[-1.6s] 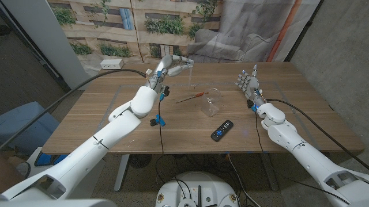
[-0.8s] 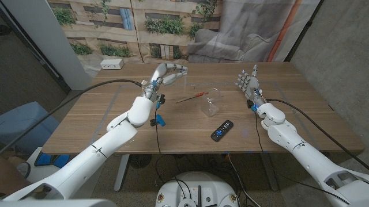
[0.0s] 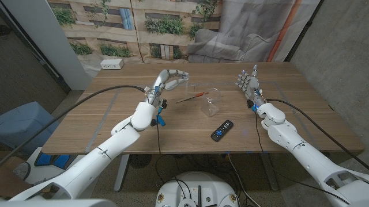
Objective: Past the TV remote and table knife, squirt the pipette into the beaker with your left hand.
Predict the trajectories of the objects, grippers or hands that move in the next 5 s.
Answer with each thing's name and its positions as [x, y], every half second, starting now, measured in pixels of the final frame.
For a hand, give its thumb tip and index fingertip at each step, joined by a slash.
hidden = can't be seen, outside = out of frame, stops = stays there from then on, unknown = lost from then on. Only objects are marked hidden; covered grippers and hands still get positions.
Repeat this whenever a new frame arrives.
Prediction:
clear plastic pipette: [187, 87] [187, 89] [187, 92] stops
left robot hand: [189, 79]/[189, 75] [189, 81]/[189, 77] [188, 83]/[189, 79] [188, 84]/[189, 81] stops

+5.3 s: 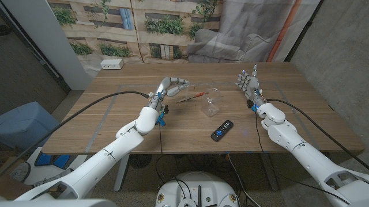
clear plastic pipette: [187, 94] [187, 94] [188, 93] [188, 92] [186, 89] [180, 85] [173, 82] [165, 83] [158, 86] [155, 90] [152, 94]
left robot hand: [189, 86]/[189, 82] [189, 85]/[189, 82] [189, 84]/[189, 81] [189, 83]/[189, 79] [187, 80]/[187, 77] [181, 76]/[182, 73] [175, 74]/[177, 72] [168, 76]/[170, 73] [162, 79]/[164, 76] [159, 84]/[161, 81] [156, 89]/[158, 86]

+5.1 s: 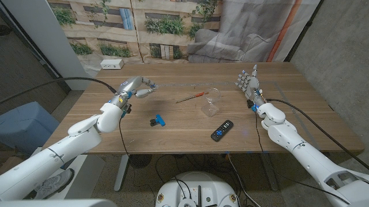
clear plastic pipette: [152, 94] [150, 98] [149, 100] [149, 102] [149, 103] [149, 105] [150, 107] stops
left robot hand: [155, 90]/[157, 87] [154, 93]/[156, 90] [153, 96]/[155, 93] [153, 98]/[155, 95] [154, 99]/[156, 96] [154, 101]/[156, 97] [156, 102]/[157, 97] [157, 102]/[158, 94] [159, 102]/[160, 93] [158, 96]/[158, 88] [156, 87]/[154, 80]

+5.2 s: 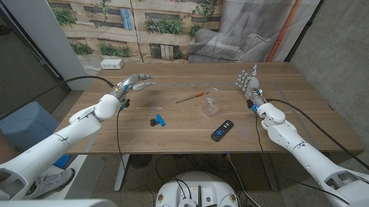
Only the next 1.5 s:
left robot hand: [155, 83]/[153, 77] [150, 76]/[147, 72] [146, 71]/[144, 70] [142, 70]/[141, 69]

